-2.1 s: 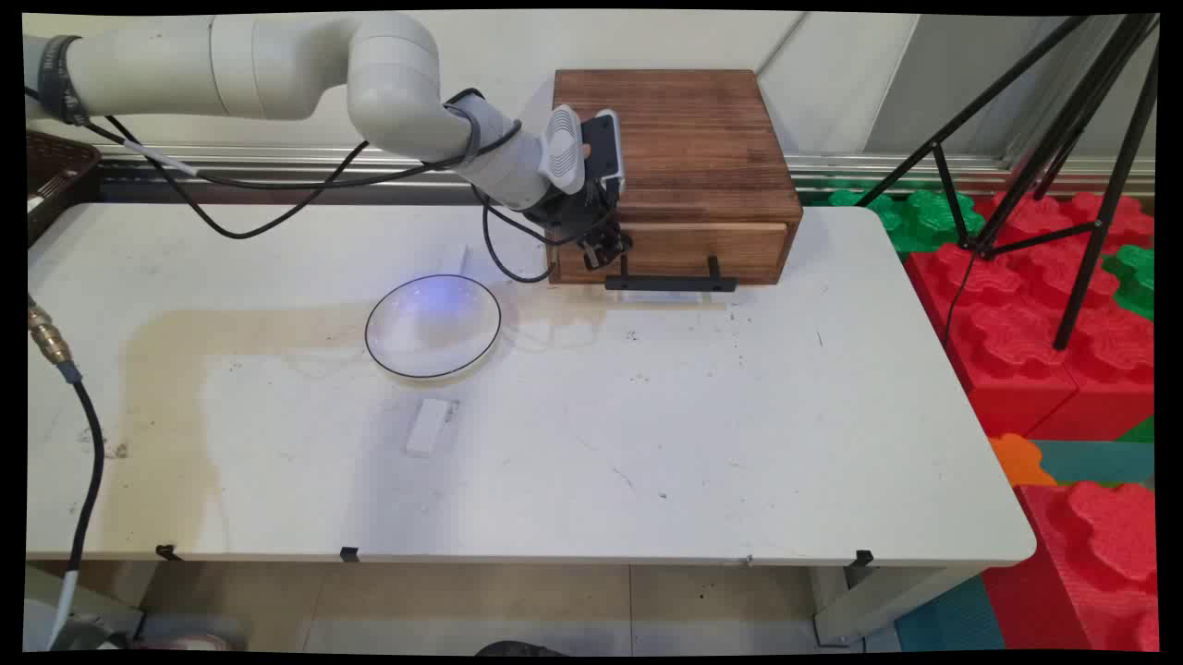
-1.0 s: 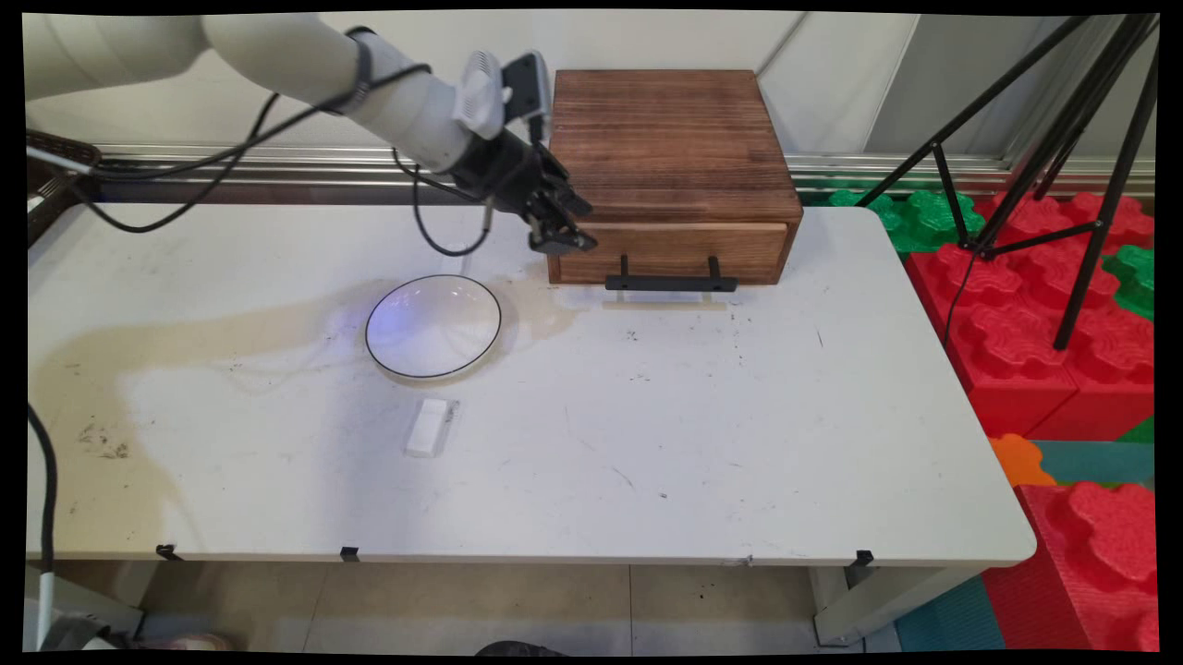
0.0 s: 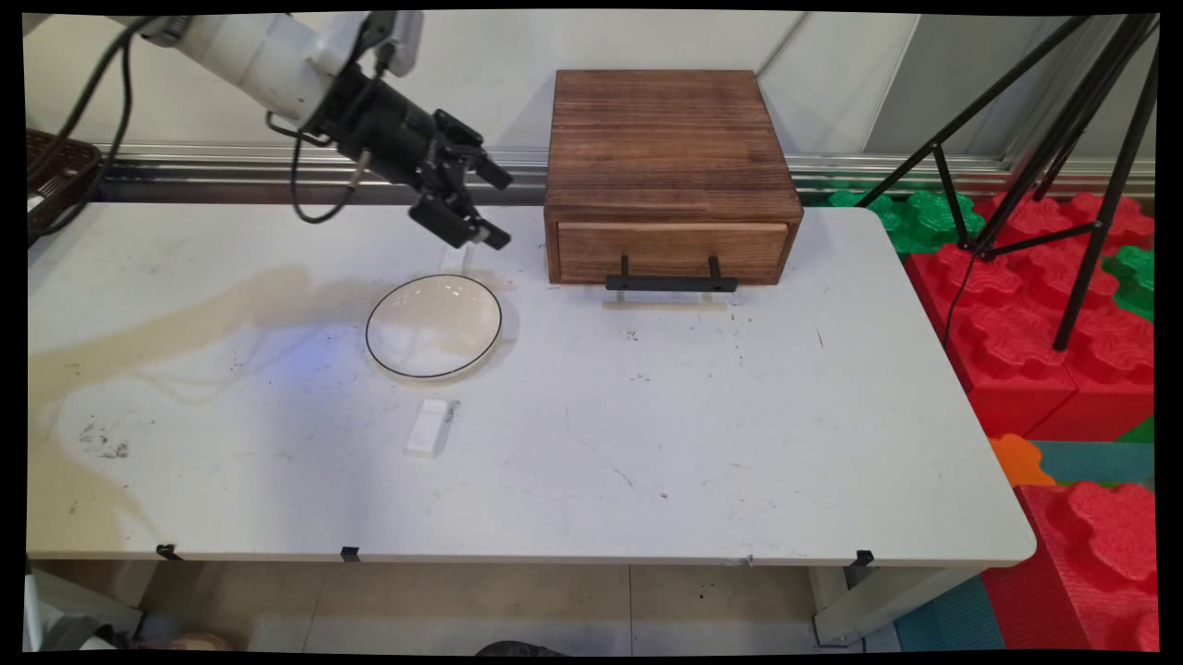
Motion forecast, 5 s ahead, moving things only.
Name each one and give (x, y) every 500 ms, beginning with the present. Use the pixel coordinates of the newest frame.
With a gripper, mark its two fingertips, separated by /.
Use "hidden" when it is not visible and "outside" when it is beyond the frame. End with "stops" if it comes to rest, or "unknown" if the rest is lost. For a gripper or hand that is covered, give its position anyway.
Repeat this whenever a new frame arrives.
robot gripper: (506, 240)/(508, 181) (480, 244)/(488, 187) (481, 247)/(489, 191) (522, 255)/(525, 197) (572, 266)/(569, 207) (615, 282)/(610, 223) (647, 298)/(641, 237) (657, 301)/(652, 242) (661, 310)/(658, 253) (659, 322)/(656, 266) (656, 332)/(653, 275)

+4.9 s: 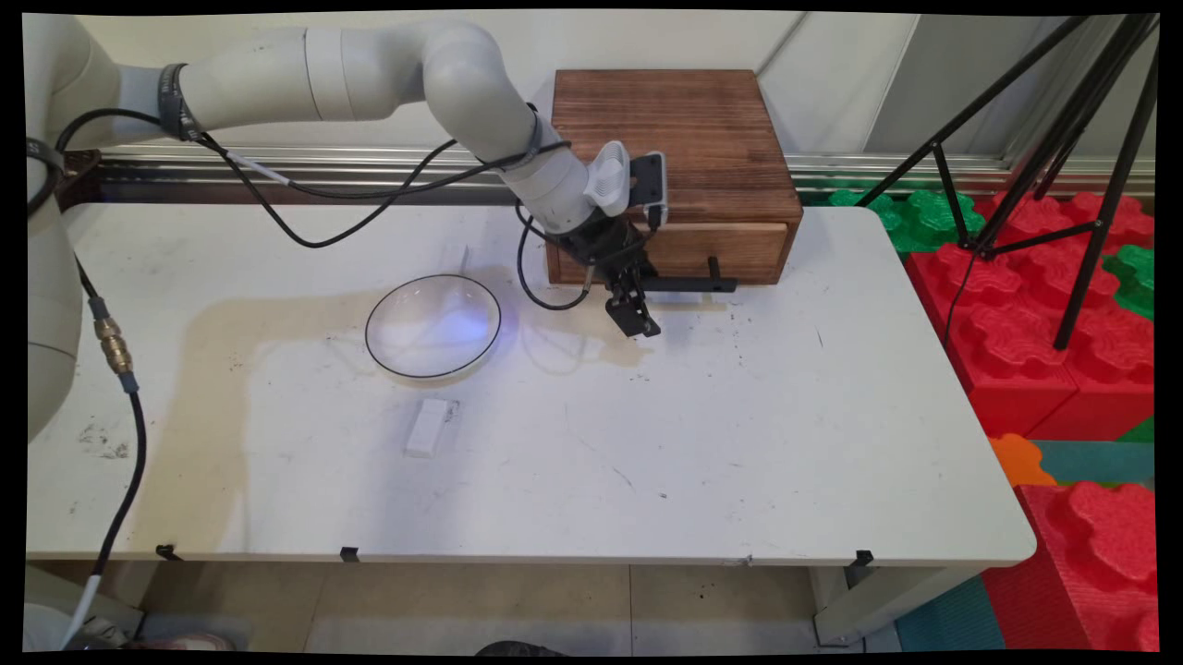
wooden drawer with black handle: (671, 255) (673, 260) (674, 266) (677, 275) (678, 283) (681, 293) (682, 301) (684, 311) (686, 321) (688, 328) (689, 336)
metal fork: hidden hidden hidden hidden (699, 268) (700, 280) (703, 294) (707, 312) (710, 329) (712, 341) (715, 355)
metal table knife: hidden hidden hidden hidden hidden hidden (673, 235) (675, 250) (679, 264) (680, 274) (682, 284)
robot gripper: (656, 331)/(653, 273) (656, 343)/(653, 283) (657, 360)/(653, 297) (659, 379)/(655, 314) (661, 400)/(658, 332) (662, 420)/(659, 350) (664, 439)/(660, 367) (666, 463)/(662, 388) (668, 486)/(664, 408) (669, 502)/(665, 424) (667, 521)/(665, 441)

